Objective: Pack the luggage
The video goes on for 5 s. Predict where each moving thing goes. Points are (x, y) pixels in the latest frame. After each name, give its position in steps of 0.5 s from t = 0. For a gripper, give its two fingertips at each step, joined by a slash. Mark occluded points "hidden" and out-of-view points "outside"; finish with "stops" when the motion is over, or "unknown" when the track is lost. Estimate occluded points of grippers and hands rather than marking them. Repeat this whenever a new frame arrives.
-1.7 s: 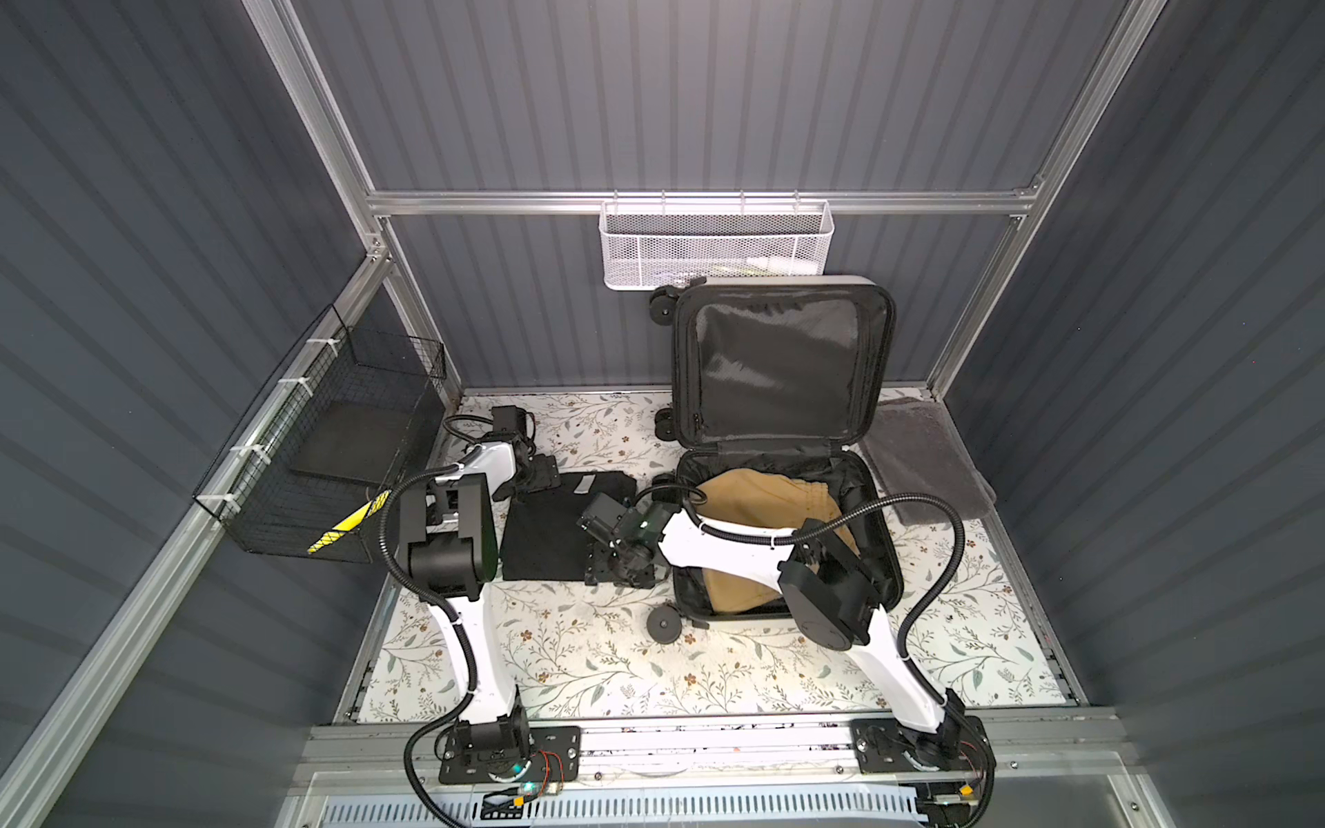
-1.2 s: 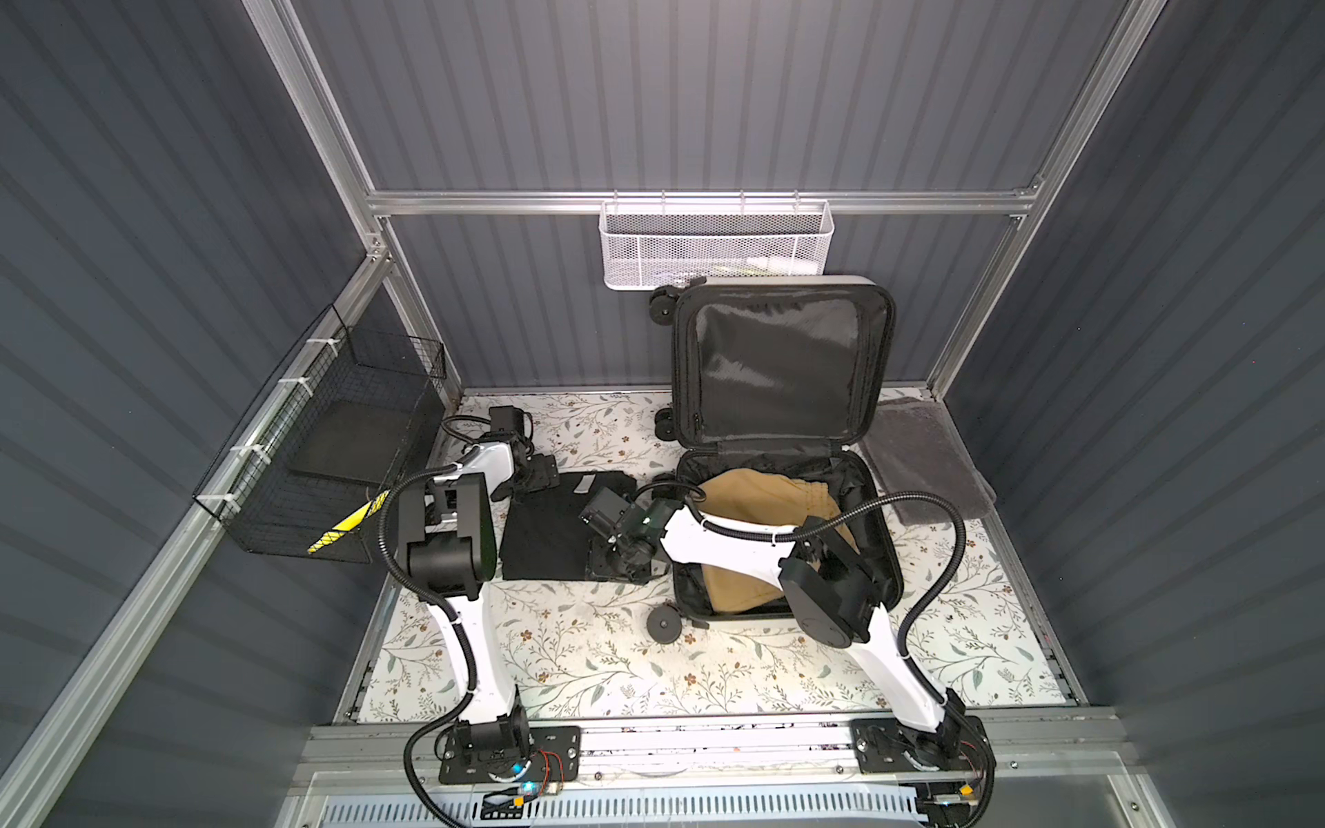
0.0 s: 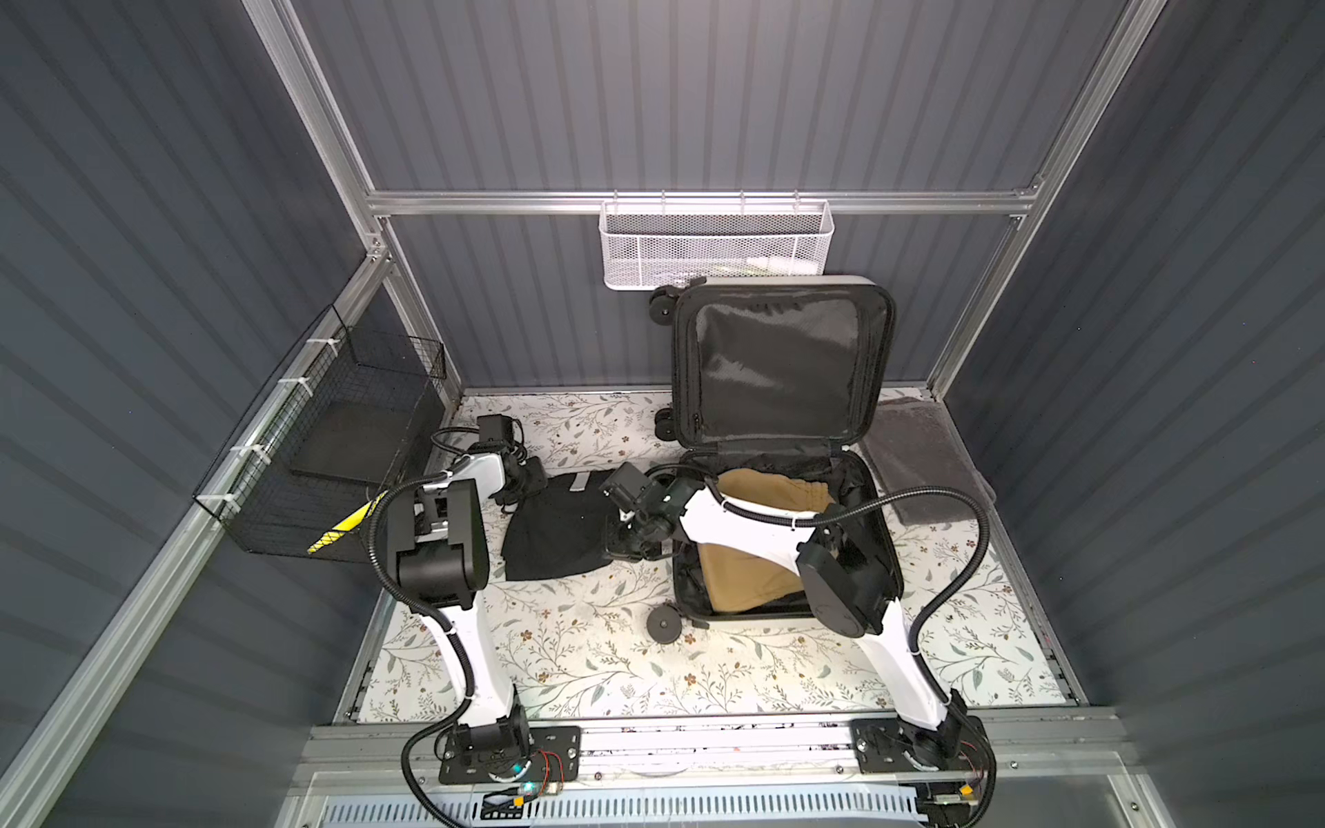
black folded shirt: (567, 524) (580, 489) (592, 454) (640, 451) (709, 462) (756, 472) (769, 501) (768, 532) stops
robot's left gripper: (534, 487)/(539, 485) (537, 462)/(542, 459) (563, 409)/(568, 407) (597, 399)/(602, 397) (666, 401)/(672, 399) (714, 412)/(721, 411) (722, 445)/(728, 444) (716, 482)/(722, 481) (701, 455)/(750, 451) (722, 458)/(769, 453) (719, 488)/(764, 482)
robot's right gripper: (607, 555)/(608, 555) (601, 502)/(603, 502) (625, 469)/(626, 469) (691, 466)/(692, 467) (771, 469)/(772, 470) (828, 479)/(829, 480) (836, 540)/(837, 541) (835, 576)/(836, 576) (843, 555)/(863, 569) (827, 531)/(842, 542) (809, 561)/(822, 571)

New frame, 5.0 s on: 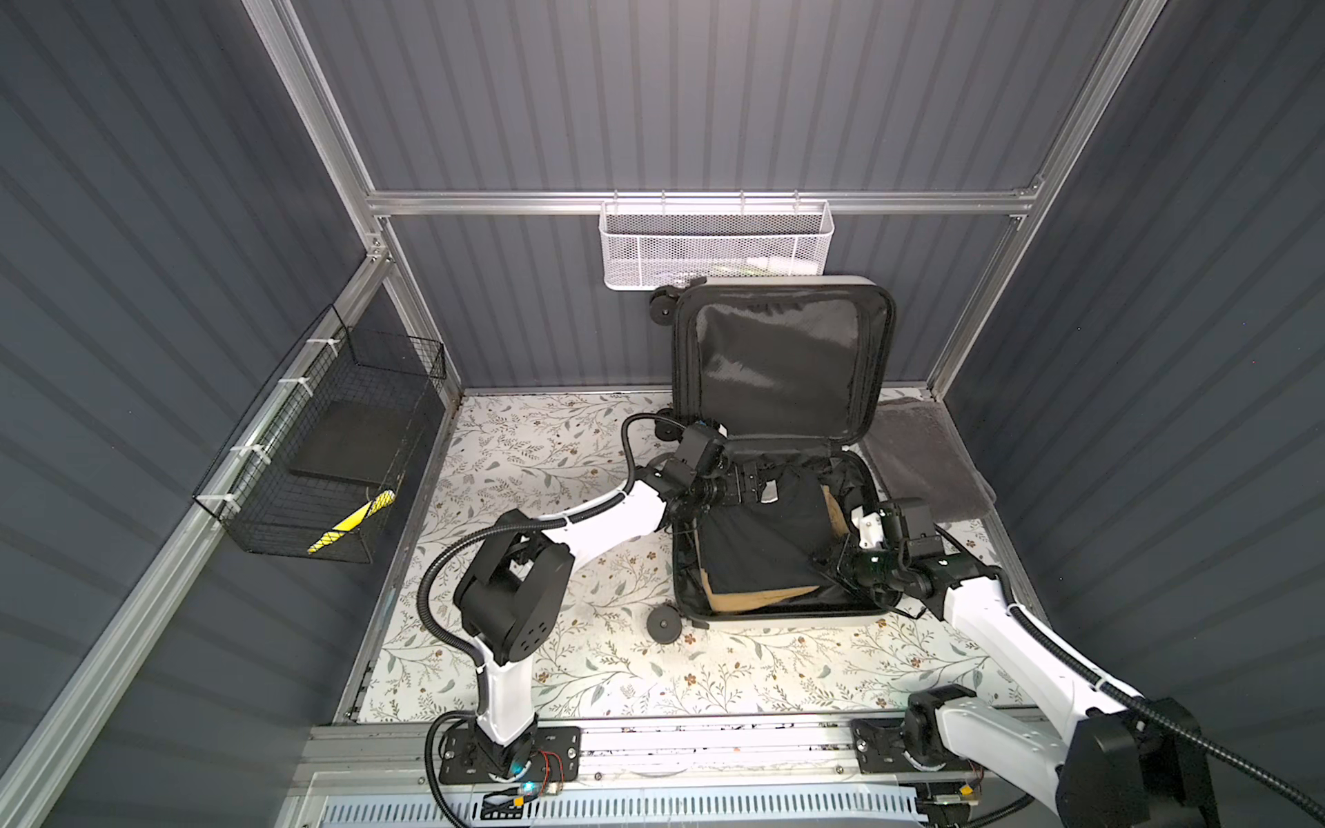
black folded shirt: (768, 534) (767, 533) (766, 532) (766, 532) (766, 532) (766, 532) (755, 532) (721, 533) (682, 534) (664, 534) (658, 534)
black suitcase: (783, 451) (783, 451) (783, 451) (783, 451) (783, 451) (783, 451) (769, 451) (732, 451) (689, 453) (671, 453) (667, 453)
tan folded trousers: (772, 542) (772, 542) (772, 542) (772, 542) (772, 542) (772, 542) (761, 542) (727, 544) (689, 544) (672, 544) (667, 544)
robot's left gripper: (719, 488)/(764, 482) (716, 492)/(761, 487) (681, 456)/(729, 450) (646, 485)/(695, 484) (641, 484)/(688, 488) (652, 480)/(685, 484) (649, 491)/(678, 496) (621, 498)/(650, 500) (583, 495)/(613, 493) (568, 492)/(607, 489) (568, 464)/(619, 457)
robot's right gripper: (809, 561)/(822, 571) (813, 553)/(827, 565) (796, 486)/(810, 497) (800, 469)/(813, 480) (858, 449)/(879, 471) (863, 483)/(887, 511) (846, 488)/(866, 514) (805, 494)/(824, 516) (768, 496)/(787, 516) (746, 493)/(768, 514) (840, 462)/(862, 491)

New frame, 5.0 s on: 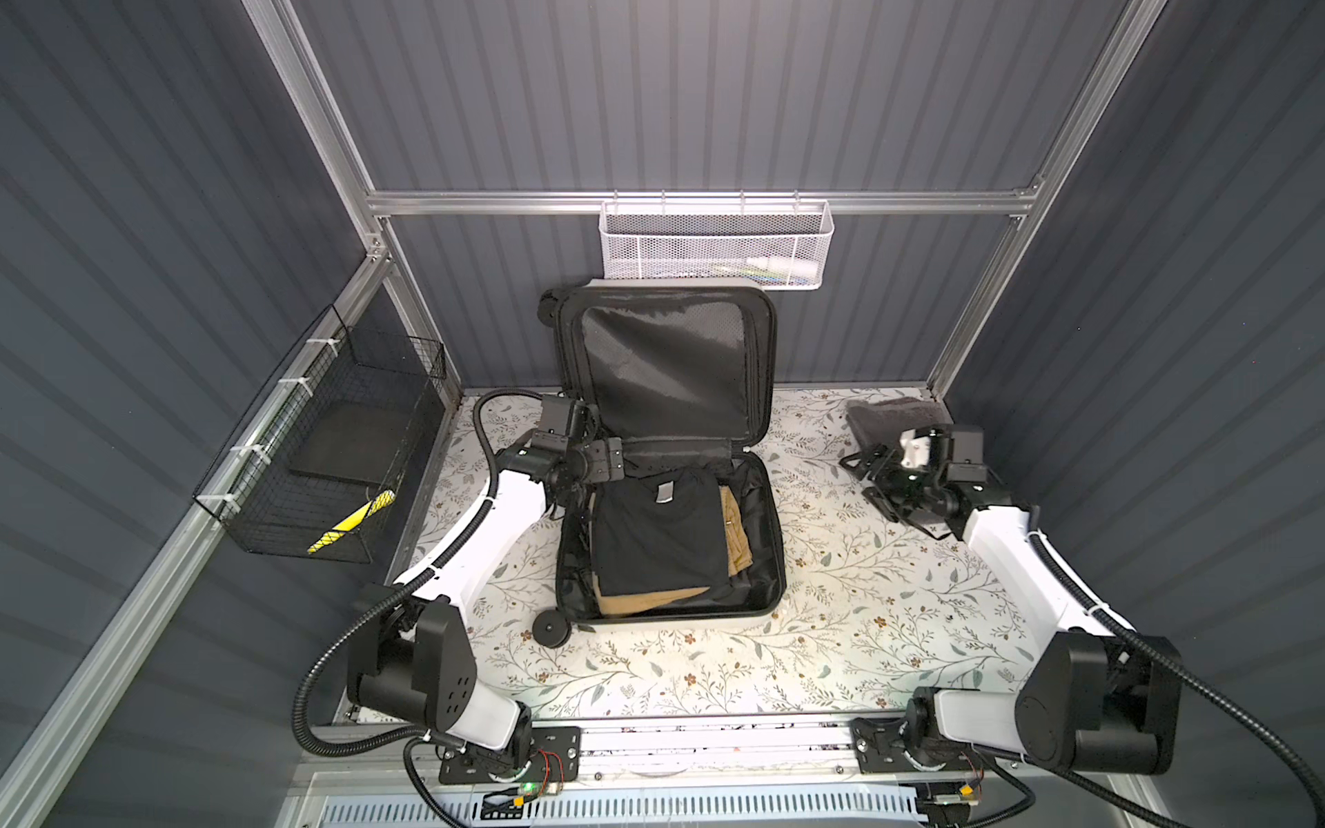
grey towel: (919, 460) (917, 460) (915, 460) (914, 460) (902, 467) (881, 480) (881, 482) (882, 481) (879, 476) stops
robot's left gripper: (568, 464)/(619, 457) (623, 459)/(673, 455) (649, 435)/(699, 429) (661, 439)/(710, 434) (681, 444)/(731, 442) (717, 453)/(767, 452) (791, 494)/(843, 493) (815, 512)/(868, 510) (811, 525)/(863, 519) (812, 519)/(863, 509) (807, 519)/(857, 509)
robot's right gripper: (840, 462)/(862, 491) (924, 492)/(939, 530) (937, 498)/(951, 533) (933, 509)/(938, 520) (901, 524)/(902, 526) (832, 502)/(844, 529) (909, 478)/(920, 511) (912, 507)/(925, 542) (867, 514)/(875, 536) (904, 462)/(916, 496) (892, 426)/(906, 457)

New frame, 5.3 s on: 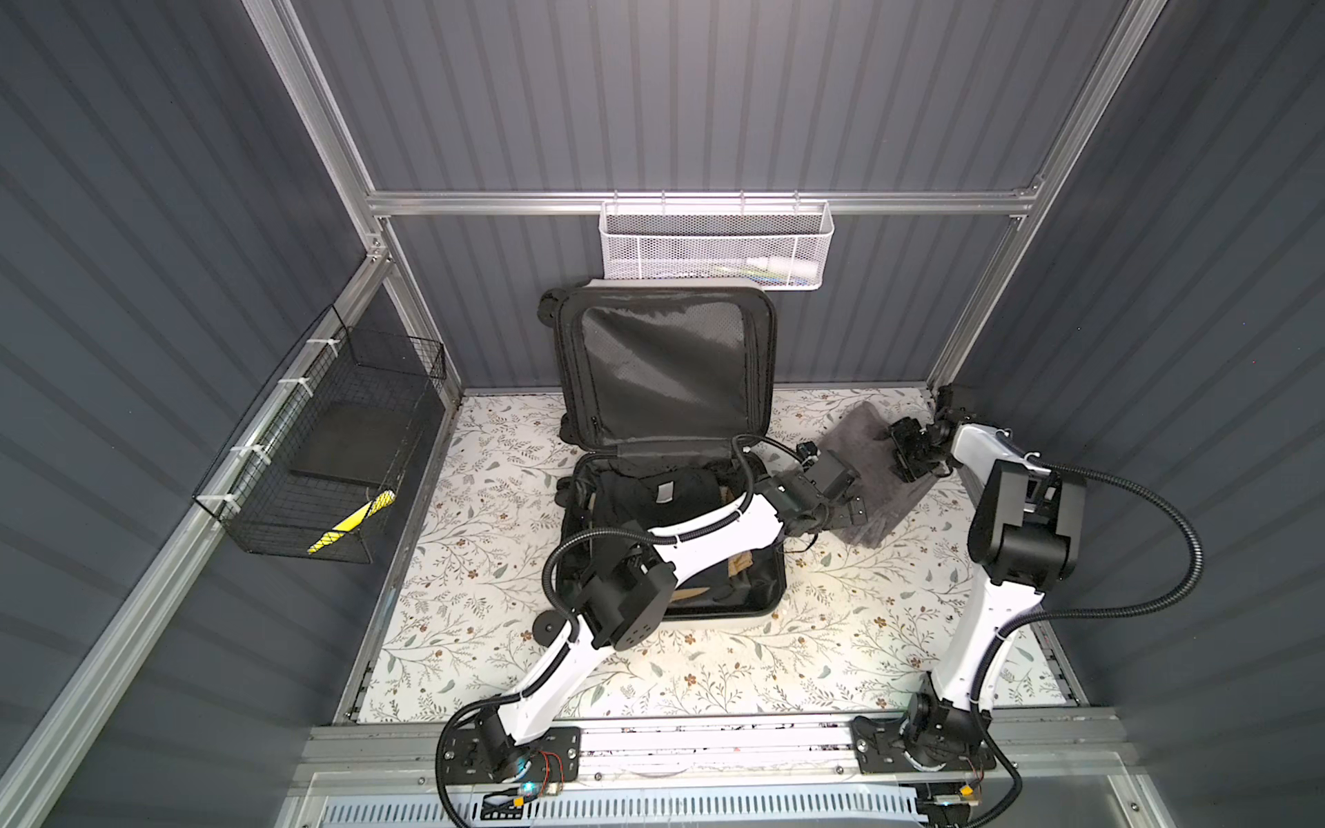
grey towel: (874, 472) (893, 494) (905, 507) (905, 507) (905, 507) (898, 510) (892, 511) (882, 510) (872, 474) (788, 457) (712, 480)
robot's left gripper: (809, 514)/(860, 506) (806, 522)/(856, 515) (813, 532)/(860, 525) (832, 532)/(860, 527) (845, 527)/(847, 527) (837, 506)/(839, 506) (828, 509)/(831, 510) (827, 508)/(829, 508) (816, 453)/(819, 453) (719, 420)/(721, 420) (617, 457)/(620, 457)
robot's right gripper: (874, 438)/(889, 467) (900, 470)/(911, 500) (918, 489)/(928, 522) (917, 489)/(926, 522) (922, 487)/(934, 523) (951, 503)/(974, 551) (939, 519)/(960, 564) (934, 522)/(936, 525) (935, 491)/(936, 495) (859, 464)/(860, 468) (767, 477)/(769, 480)

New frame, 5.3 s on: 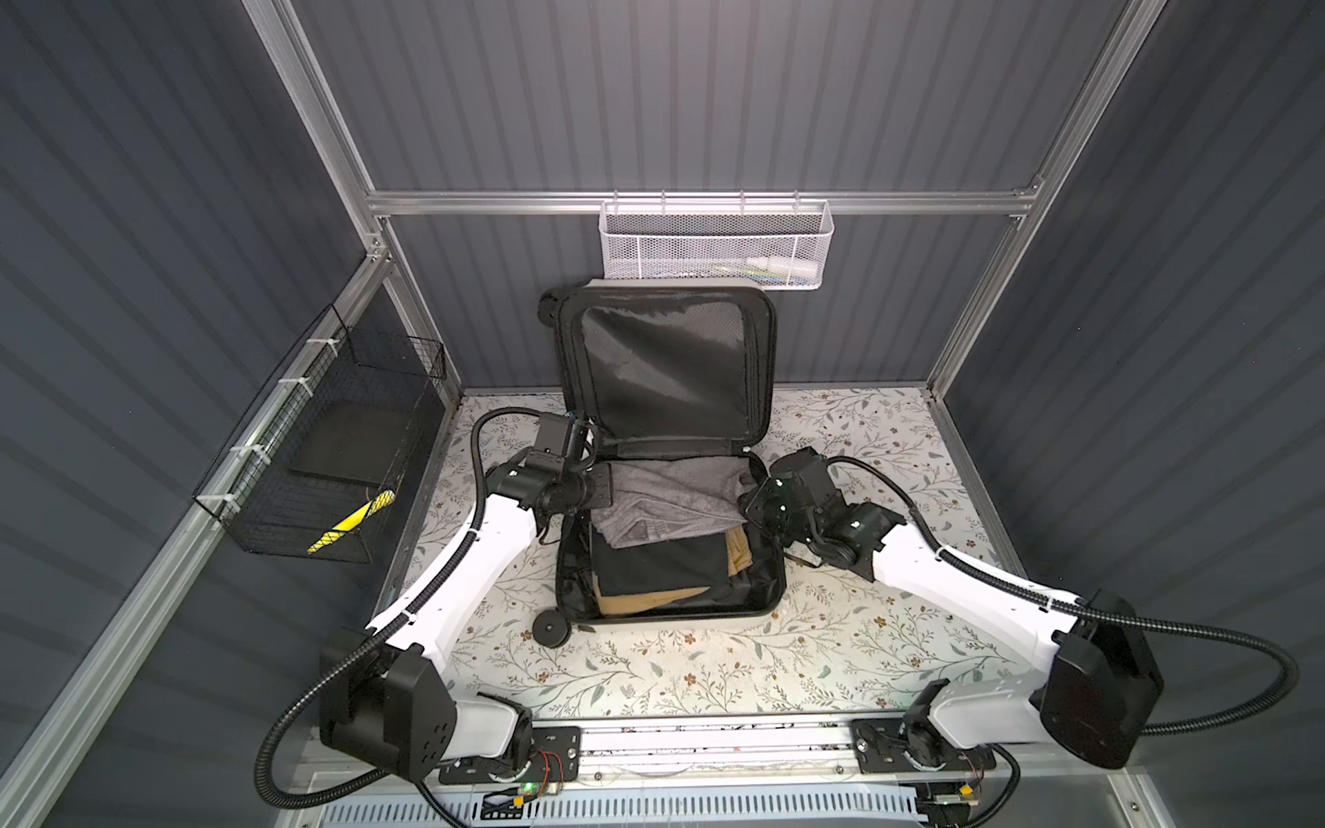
black folded shirt: (658, 534) (658, 534) (658, 534) (658, 534) (658, 534) (658, 534) (658, 534) (673, 533) (697, 533) (723, 536) (726, 538)
grey towel: (671, 499) (669, 516) (670, 525) (671, 527) (671, 528) (671, 528) (671, 528) (685, 527) (710, 527) (736, 530) (738, 531)
black suitcase: (667, 453) (667, 453) (667, 453) (667, 453) (667, 453) (667, 453) (667, 453) (678, 453) (702, 454) (733, 455) (736, 456)
tan folded trousers: (667, 544) (667, 544) (667, 544) (667, 544) (667, 544) (667, 544) (667, 544) (681, 544) (706, 546) (732, 548) (734, 550)
robot's left gripper: (597, 485)/(599, 485) (590, 500)/(592, 500) (549, 491)/(604, 486) (586, 507)/(634, 494) (587, 536)/(634, 522) (570, 481)/(621, 469) (542, 509)/(590, 493) (573, 513)/(615, 495) (625, 498)/(666, 485) (606, 470)/(652, 460) (589, 390)/(639, 383)
robot's right gripper: (741, 499)/(744, 502) (726, 519)/(744, 531) (769, 507)/(796, 531) (710, 503)/(733, 518) (707, 525)/(732, 543) (735, 486)/(770, 501) (759, 542)/(800, 552) (769, 532)/(806, 547) (813, 511)/(847, 531) (828, 484)/(862, 505) (766, 594)/(797, 599)

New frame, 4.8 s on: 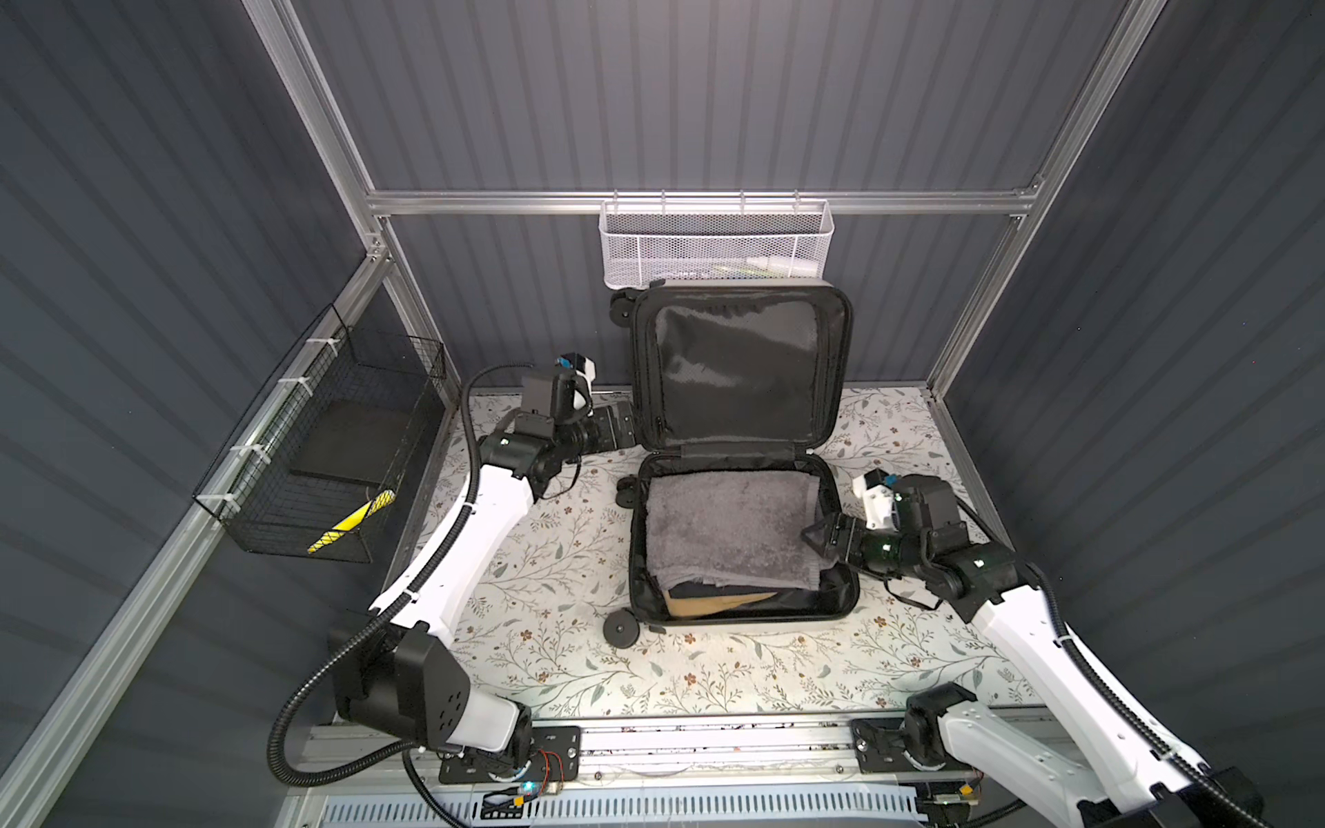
black suitcase: (737, 455) (735, 457) (731, 466) (731, 489) (734, 493) (738, 490) stops
robot's left gripper: (593, 427)/(642, 419) (589, 370)/(639, 364) (593, 326)/(632, 321) (612, 336)/(641, 330) (597, 391)/(636, 384) (590, 428)/(633, 421) (603, 429)/(647, 424) (596, 427)/(640, 425) (596, 427)/(639, 426) (600, 426)/(639, 427) (605, 436)/(641, 437)
robot's right gripper: (802, 535)/(833, 549) (746, 616)/(778, 617) (744, 632)/(776, 630) (751, 668)/(784, 665) (751, 649)/(787, 649) (794, 602)/(829, 621) (806, 602)/(842, 620) (784, 578)/(821, 582) (625, 609)/(662, 584) (594, 628)/(628, 602) (624, 620)/(663, 607)

